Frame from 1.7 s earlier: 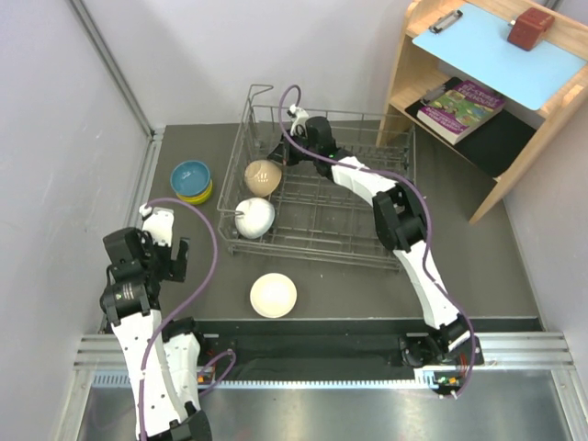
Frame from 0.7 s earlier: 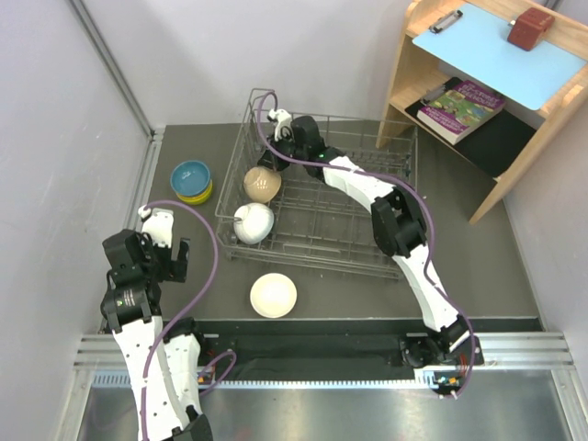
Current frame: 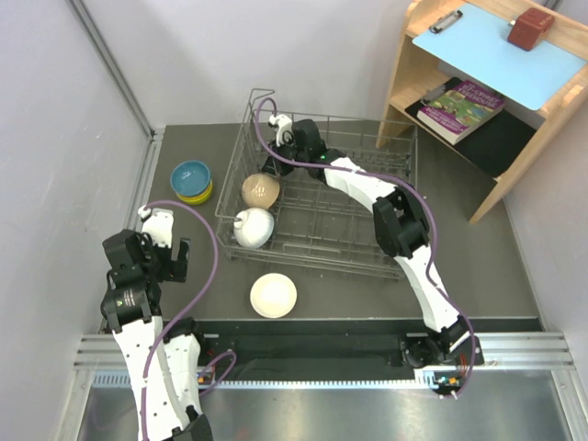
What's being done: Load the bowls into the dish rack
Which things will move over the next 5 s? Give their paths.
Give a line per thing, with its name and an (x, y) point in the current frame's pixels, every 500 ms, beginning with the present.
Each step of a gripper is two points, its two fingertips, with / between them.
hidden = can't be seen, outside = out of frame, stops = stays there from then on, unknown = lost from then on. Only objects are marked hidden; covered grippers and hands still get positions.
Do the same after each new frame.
patterned cream bowl: (273, 295) (273, 295) (273, 295) (273, 295) (273, 295) (273, 295) (273, 295) hidden (266, 294) (259, 245) (254, 172)
robot's left gripper: (144, 256)/(181, 261) (146, 256)/(183, 261) (150, 250)/(186, 257) (127, 236)/(166, 232) (122, 232)/(161, 228) (118, 232)/(157, 226) (118, 230)/(156, 225) (118, 230)/(157, 224) (118, 230)/(157, 224) (121, 228)/(159, 224) (136, 227)/(174, 230)
robot's right gripper: (261, 171)/(263, 169) (265, 144)/(284, 131) (289, 218)/(293, 187) (289, 306)/(279, 274) (264, 325)/(259, 300) (253, 317)/(253, 297) (259, 319)/(259, 304) (262, 309)/(262, 308) (279, 332)/(279, 331) (263, 264)/(262, 263) (265, 146)/(265, 146)

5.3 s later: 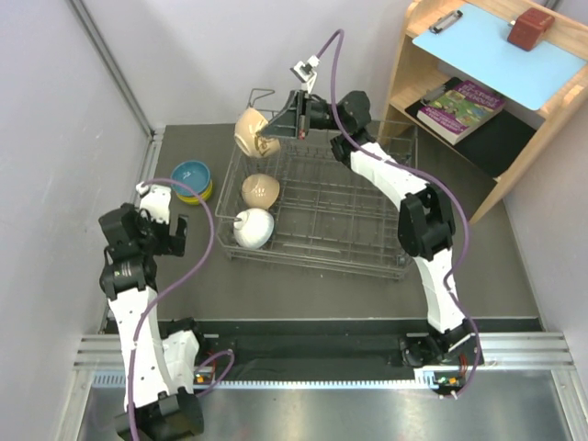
wire dish rack: (318, 191) (318, 191) (323, 191) (332, 189) (341, 188) (347, 187) stops
white bowl: (254, 228) (254, 228) (259, 230) (267, 231) (276, 232) (280, 233) stops
plain tan bowl: (260, 191) (260, 191) (265, 193) (271, 194) (277, 195) (280, 196) stops
patterned cream bowl: (255, 134) (280, 126) (283, 126) (280, 131) (277, 137) (277, 143) (277, 145) (277, 146) (280, 146) (282, 149) (285, 149)
robot's left gripper: (146, 227)/(182, 234) (167, 186)/(199, 195) (195, 173)/(225, 186) (206, 173)/(234, 187) (219, 176)/(245, 190) (223, 180)/(249, 196) stops
robot's right gripper: (260, 132)/(260, 132) (277, 124)/(277, 124) (280, 123)/(280, 123) (277, 129)/(277, 129) (275, 131)/(275, 131) (275, 137)/(275, 137) (275, 138)/(275, 139) (277, 140)/(278, 143) (283, 140)/(286, 144) (295, 140)/(300, 144) (296, 135)/(304, 140)

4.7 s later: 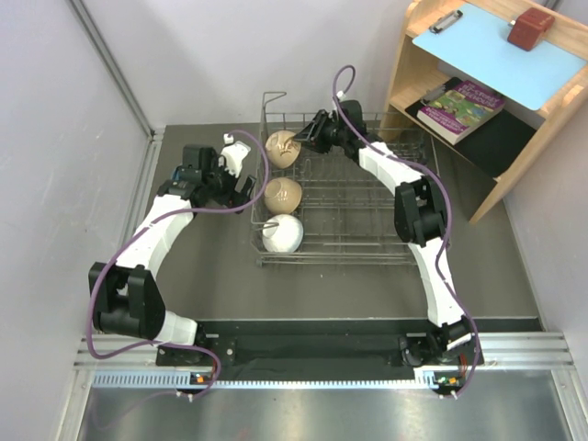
robot's left gripper: (225, 184)/(250, 201) (225, 181)/(250, 199) (190, 167)/(220, 180) (170, 176)/(201, 187) (170, 178)/(199, 187) (160, 171)/(189, 178) (170, 178)/(185, 181) (175, 175)/(176, 175) (172, 176)/(173, 176) (173, 175)/(174, 175) (178, 182)/(179, 182)
robot's right gripper: (295, 139)/(301, 144) (298, 124)/(306, 128) (307, 130)/(318, 128) (339, 173)/(352, 161) (343, 184)/(356, 172) stops

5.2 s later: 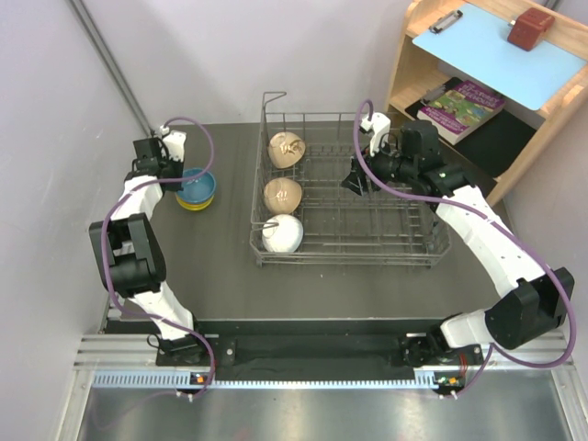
blue bowl: (196, 186) (197, 184) (197, 184) (195, 183) (195, 184) (195, 171) (211, 176) (229, 189) (226, 208) (225, 214) (225, 220)
robot's left gripper: (177, 182)/(179, 182) (175, 182)/(183, 183) (176, 181)/(181, 182) (175, 180)/(180, 181) (177, 180)/(177, 180) (169, 158)/(169, 158) (198, 162)/(198, 162) (213, 172)/(213, 172) (211, 194)/(211, 194) (210, 199)/(210, 199) (209, 206)/(209, 206)
robot's right gripper: (341, 183)/(355, 171) (341, 183)/(355, 171) (341, 183)/(355, 171) (341, 183)/(355, 171) (341, 186)/(355, 174) (342, 188)/(355, 174) (306, 228)/(310, 197) (258, 258)/(249, 227) (239, 254)/(230, 224) (236, 257)/(228, 236) (229, 248)/(228, 247)

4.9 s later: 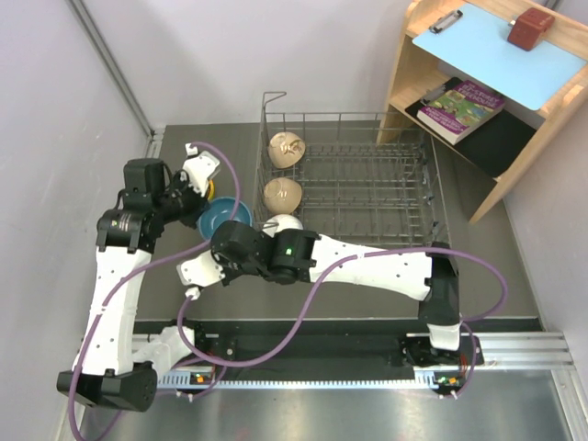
blue bowl: (225, 219) (225, 224) (225, 228) (224, 230) (222, 230) (221, 235) (210, 262) (213, 277) (217, 231) (286, 161) (317, 165)
robot's left gripper: (210, 205)/(210, 205) (209, 209)/(209, 209) (205, 202)/(217, 211) (196, 196)/(219, 209) (188, 194)/(218, 208) (192, 194)/(223, 211) (197, 190)/(226, 212) (157, 164)/(197, 173) (149, 164)/(189, 171) (153, 165)/(191, 172) (163, 173)/(198, 182)
robot's right gripper: (228, 248)/(228, 246) (229, 251)/(228, 250) (229, 256)/(228, 255) (227, 258)/(227, 257) (224, 259)/(224, 258) (223, 261)/(222, 261) (217, 285)/(217, 285) (220, 308)/(219, 307) (218, 272)/(218, 271) (297, 175)/(297, 175) (320, 164)/(320, 164)

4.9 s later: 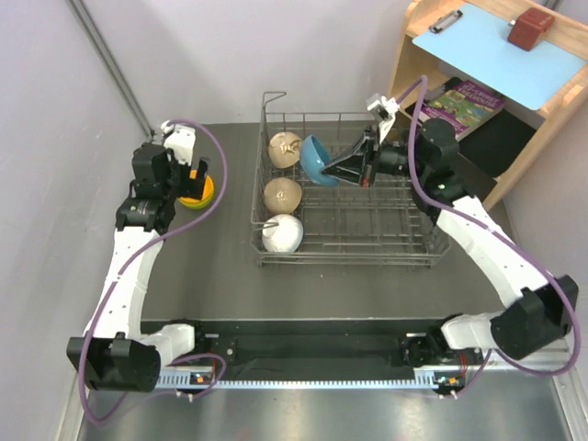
blue bowl: (318, 161) (313, 179) (315, 201) (319, 206) (323, 207) (322, 211) stops
robot's left gripper: (161, 170)/(197, 178) (167, 183)/(201, 193) (168, 184)/(202, 195) (170, 185)/(203, 196) (173, 186)/(206, 197) (173, 184)/(205, 196) (156, 192)/(187, 199) (159, 180)/(185, 186) (167, 182)/(182, 185) (177, 182)/(177, 182) (174, 176)/(174, 177)
robot's right gripper: (321, 169)/(321, 168) (317, 173)/(317, 173) (319, 194)/(319, 195) (327, 191)/(327, 191) (337, 189)/(337, 191) (340, 186)/(339, 193) (347, 153)/(346, 155) (345, 159)/(346, 160) (346, 158)/(348, 159) (349, 158)/(351, 156) (347, 153)/(353, 146)

